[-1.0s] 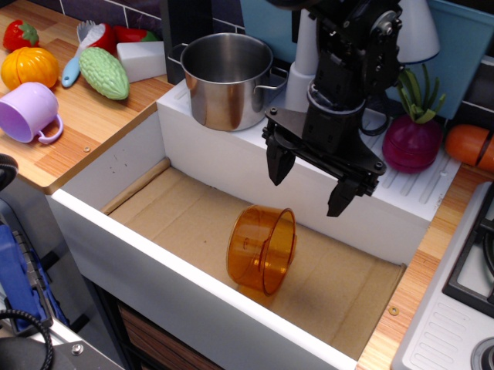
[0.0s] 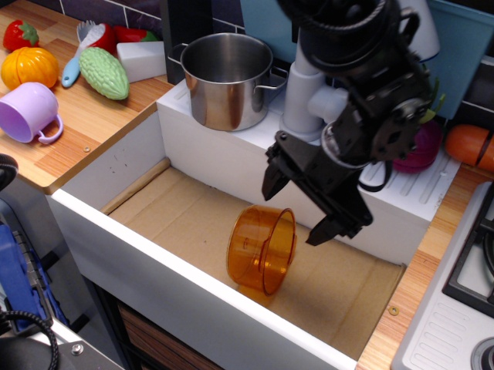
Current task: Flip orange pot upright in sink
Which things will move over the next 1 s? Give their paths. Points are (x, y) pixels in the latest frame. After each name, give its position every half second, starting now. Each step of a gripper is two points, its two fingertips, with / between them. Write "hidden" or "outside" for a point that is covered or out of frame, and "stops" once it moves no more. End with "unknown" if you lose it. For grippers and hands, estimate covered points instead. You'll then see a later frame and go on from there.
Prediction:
translucent orange pot: (262, 250) (257, 251) (249, 254)
black robot gripper: (266, 200)/(309, 244) (240, 210)/(269, 240) (214, 215)/(222, 224)

